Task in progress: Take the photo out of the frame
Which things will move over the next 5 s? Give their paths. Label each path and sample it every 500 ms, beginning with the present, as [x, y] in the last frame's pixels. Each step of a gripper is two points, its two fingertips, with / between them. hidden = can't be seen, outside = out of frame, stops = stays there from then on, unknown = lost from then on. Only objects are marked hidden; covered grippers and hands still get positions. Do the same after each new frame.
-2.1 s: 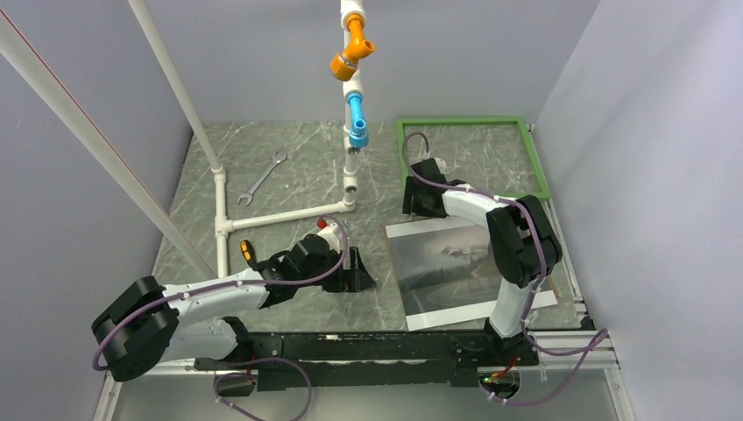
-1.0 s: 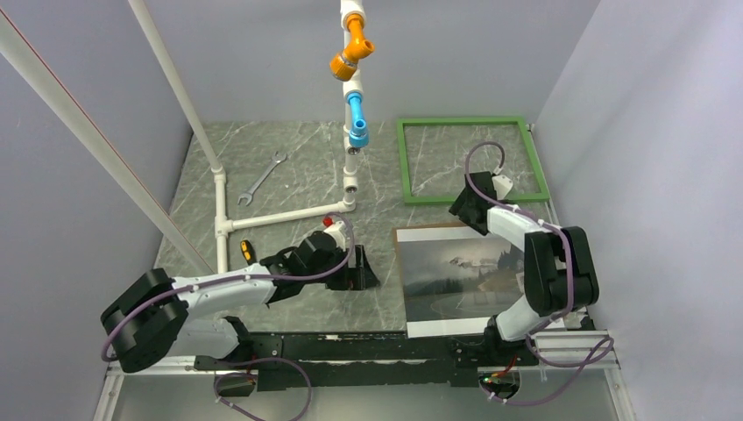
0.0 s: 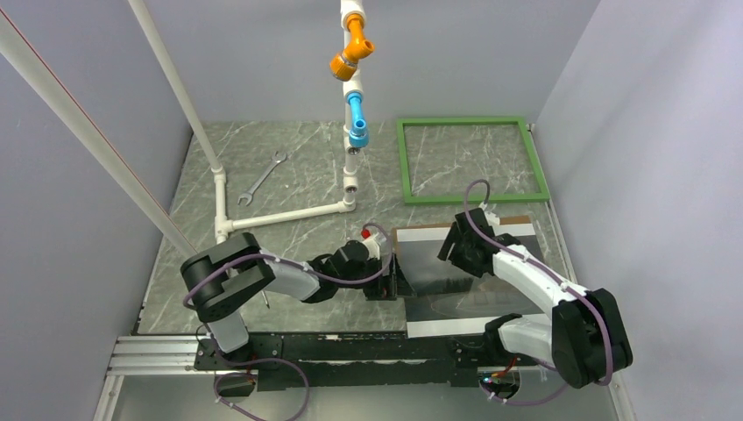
robot's left gripper: [396, 297]/[415, 295] [403, 302]/[420, 299] [405, 301]/[422, 299] [413, 296]/[431, 294] [398, 309]/[419, 304] [408, 327]/[427, 321] [408, 329]/[427, 324] [410, 326]/[425, 322] [412, 326]/[420, 324] stops

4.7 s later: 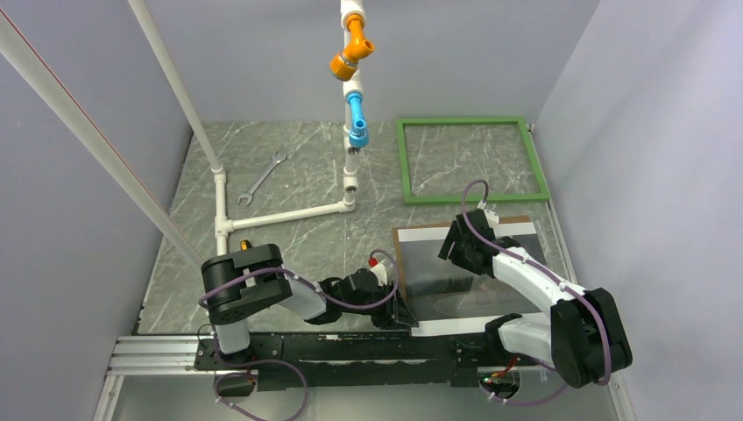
landscape photo print: [476, 276] [476, 274] [476, 274] [476, 274] [476, 274] [473, 274] [467, 275] [461, 276] [458, 276] [454, 276] [443, 277]
robot's left gripper: [412, 325]/[418, 323] [415, 319]/[420, 317] [412, 319]/[418, 316] [414, 317]/[415, 316] [415, 316]/[415, 316] [411, 307]/[411, 307] [404, 305]/[404, 305] [396, 306]/[396, 306] [396, 304]/[396, 304] [395, 302]/[395, 302] [387, 302]/[387, 302]
robot's right gripper: [443, 254]/[464, 264] [442, 253]/[463, 262] [442, 252]/[463, 262] [442, 252]/[463, 262] [442, 252]/[463, 261] [440, 252]/[461, 261] [434, 247]/[461, 257] [430, 249]/[457, 258] [401, 263]/[432, 261] [396, 270]/[428, 263] [397, 270]/[429, 264]

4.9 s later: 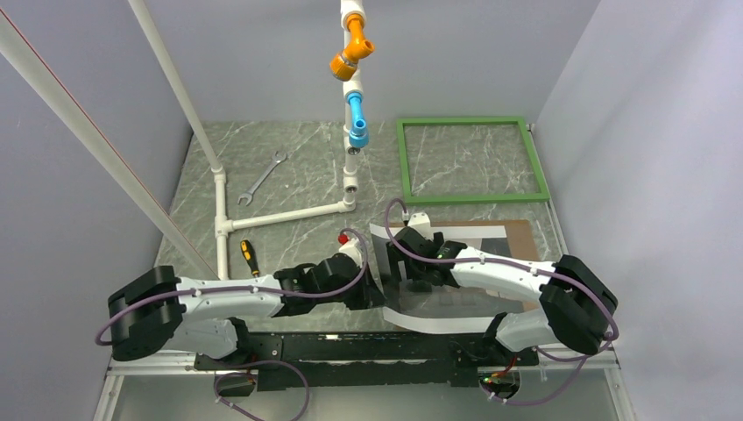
landscape photo print: [445, 277] [433, 278] [408, 276] [383, 275] [375, 271] [371, 268] [371, 268] [370, 269] stops
robot's left gripper: [388, 301]/[388, 301] [376, 302]/[376, 302] [352, 299]/[352, 299] [325, 285]/[325, 285] [317, 282]/[317, 282] [312, 281]/[312, 281] [312, 281]/[312, 281] [313, 281]/[314, 281] [299, 275]/[326, 269] [301, 277]/[327, 261] [311, 271]/[320, 262]
robot's right gripper: [397, 271]/[430, 264] [396, 271]/[428, 264] [392, 271]/[424, 264] [385, 272]/[416, 263] [350, 295]/[375, 269] [325, 323]/[351, 293] [327, 308]/[347, 294] [347, 297]/[347, 297] [348, 299]/[348, 299] [344, 302]/[344, 302] [341, 302]/[341, 301]

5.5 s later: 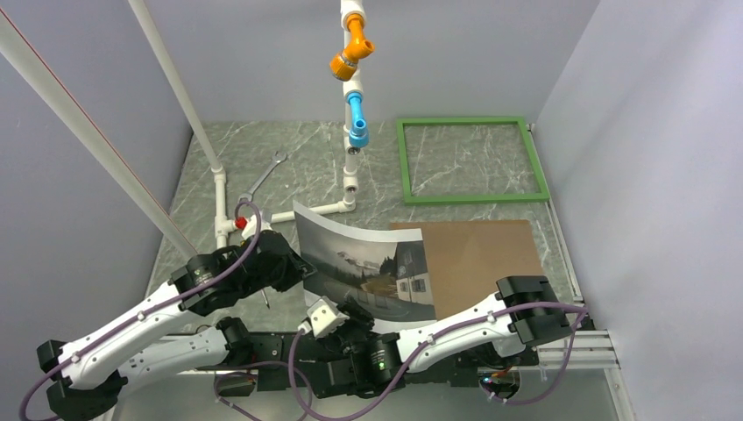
landscape photo print: [365, 271] [330, 245] [364, 247] [409, 254] [442, 259] [437, 259] [440, 262] [459, 272] [473, 268] [469, 269] [474, 273]
robot's left gripper: [314, 268]/[314, 268] [299, 248]/[299, 248] [325, 206]/[325, 206] [386, 220]/[386, 220] [403, 243]/[403, 243] [397, 252]/[397, 252] [390, 247]/[390, 247] [410, 264]/[410, 264] [418, 264]/[418, 264] [415, 269]/[415, 269] [418, 273]/[418, 273]
robot's right gripper: [334, 307]/[347, 296] [333, 285]/[366, 261] [392, 226]/[426, 217] [443, 209]/[477, 208] [431, 223]/[465, 220] [428, 230]/[461, 227] [422, 231]/[456, 227] [424, 231]/[458, 228] stops

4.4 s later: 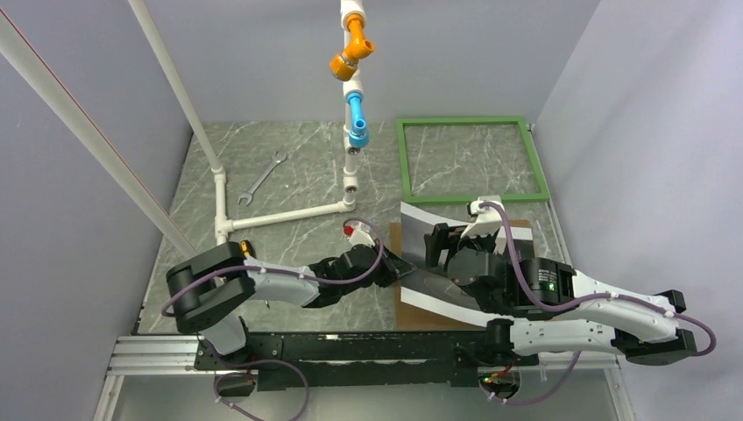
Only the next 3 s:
robot's left gripper: [415, 266]/[415, 266] [418, 273]/[418, 273] [414, 274]/[414, 274] [404, 285]/[419, 271] [378, 297]/[402, 280] [331, 263]/[361, 259] [284, 236]/[314, 242]
robot's right gripper: [427, 234]/[460, 230] [427, 235]/[460, 231] [426, 237]/[460, 233] [425, 238]/[459, 234] [420, 238]/[456, 234] [422, 230]/[459, 231] [441, 219]/[479, 224]

